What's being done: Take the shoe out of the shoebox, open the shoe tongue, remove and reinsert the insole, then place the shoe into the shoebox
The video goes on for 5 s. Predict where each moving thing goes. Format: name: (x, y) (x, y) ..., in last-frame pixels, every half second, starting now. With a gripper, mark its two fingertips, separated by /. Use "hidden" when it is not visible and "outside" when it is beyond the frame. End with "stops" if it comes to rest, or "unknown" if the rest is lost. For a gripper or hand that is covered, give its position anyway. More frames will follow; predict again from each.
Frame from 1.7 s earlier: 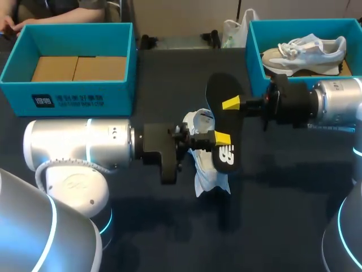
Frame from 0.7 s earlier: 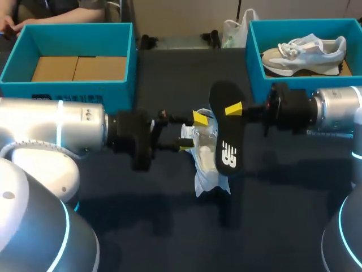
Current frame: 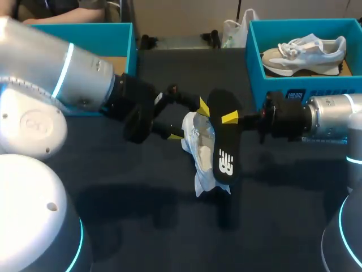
black insole: (225, 135) (224, 134) (222, 134) (219, 135) (216, 136) (216, 136) (216, 136) (217, 135) (218, 135) stops
robot's left gripper: (208, 114)/(185, 134) (210, 108)/(180, 125) (212, 109)/(178, 123) (219, 102)/(183, 118) (226, 98)/(189, 107) (232, 101)/(195, 105) (238, 98)/(201, 100) (241, 97)/(203, 102) (226, 89)/(190, 101) (210, 86)/(178, 102) (197, 87)/(171, 107)
robot's right gripper: (222, 122)/(222, 124) (221, 122)/(221, 123) (219, 122)/(219, 123) (216, 123)/(216, 124) (213, 123)/(213, 124) (212, 123)/(212, 124) (213, 123)/(213, 124) (214, 123)/(214, 124) (215, 122)/(215, 123) (216, 123)/(216, 124) (218, 121)/(218, 122)

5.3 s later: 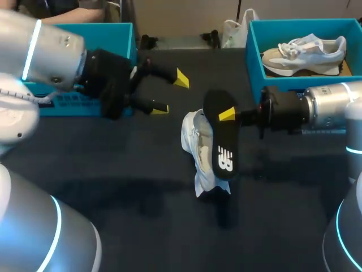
black insole: (222, 133) (223, 133) (219, 131) (212, 133) (207, 134) (205, 134) (204, 136) (197, 140) (188, 146) (186, 146) (181, 141)
robot's left gripper: (187, 86)/(169, 109) (179, 87)/(171, 111) (180, 95)/(176, 118) (192, 103)/(190, 121) (201, 105)/(200, 116) (207, 106)/(207, 113) (208, 110)/(207, 112) (201, 117)/(201, 119) (194, 127)/(194, 129) (192, 126)/(192, 128) (190, 125)/(190, 128)
robot's right gripper: (219, 120)/(219, 121) (220, 120)/(220, 121) (218, 118)/(218, 119) (208, 117)/(208, 118) (202, 119)/(202, 120) (200, 119)/(200, 120) (203, 116)/(203, 122) (222, 114)/(224, 134) (227, 122)/(231, 130) (228, 122)/(232, 129) (233, 125)/(239, 116)

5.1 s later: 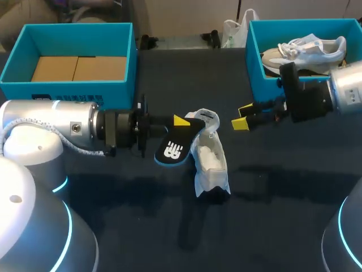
black insole: (180, 140) (175, 132) (173, 131) (179, 137) (187, 145) (194, 152) (194, 153) (200, 154) (207, 159) (209, 162) (210, 162)
robot's left gripper: (190, 126)/(190, 128) (187, 120)/(187, 122) (186, 124)/(186, 126) (195, 131)/(195, 133) (202, 143)/(202, 145) (203, 147)/(203, 149) (200, 146)/(201, 149) (207, 149)/(207, 152) (213, 154)/(213, 156) (213, 158)/(214, 160) (213, 160)/(213, 162)
robot's right gripper: (233, 127)/(240, 114) (233, 131)/(241, 111) (239, 145)/(244, 115) (244, 157)/(244, 126) (246, 164)/(244, 133) (241, 164)/(238, 134) (237, 163)/(230, 134) stops

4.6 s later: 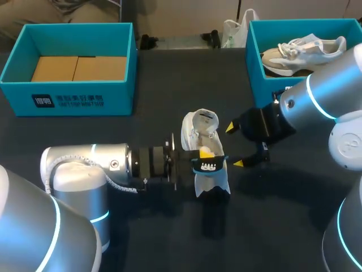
black insole: (209, 163) (210, 162) (211, 161) (211, 161) (213, 163) (215, 166) (216, 163) (213, 157) stops
robot's left gripper: (213, 159)/(214, 161) (213, 159)/(214, 161) (213, 158)/(213, 160) (213, 156)/(213, 158) (213, 148)/(213, 162) (212, 149)/(212, 163) (210, 158)/(210, 161) (207, 158)/(207, 160) (207, 156)/(207, 160) (210, 151)/(209, 163) (208, 160)/(208, 162)

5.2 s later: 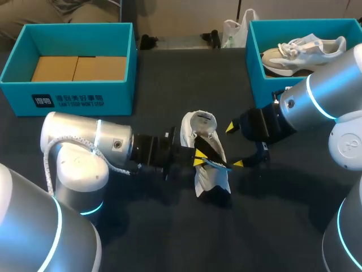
robot's left gripper: (206, 159)/(206, 160) (209, 154)/(208, 161) (214, 156)/(212, 165) (212, 159)/(211, 160) (211, 154)/(210, 161) (214, 156)/(213, 163) (213, 160)/(213, 162) (210, 156)/(209, 159) (215, 154)/(212, 163) (212, 162)/(212, 163) (213, 154)/(210, 165)

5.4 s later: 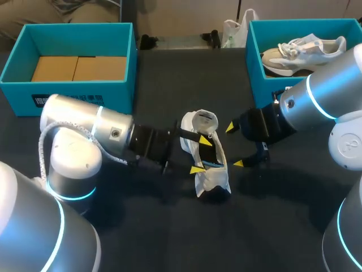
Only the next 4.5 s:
robot's left gripper: (210, 147)/(204, 168) (208, 135)/(197, 159) (205, 113)/(183, 140) (197, 111)/(168, 131) (197, 112)/(165, 126) (198, 115)/(165, 126) (193, 120)/(178, 124) (191, 137)/(190, 137) (201, 147)/(201, 147) (208, 155)/(207, 155)
robot's right gripper: (236, 164)/(229, 135) (236, 164)/(229, 135) (243, 165)/(236, 137) (261, 158)/(253, 131) (283, 141)/(276, 114) (311, 122)/(303, 94) (319, 113)/(311, 85) stops

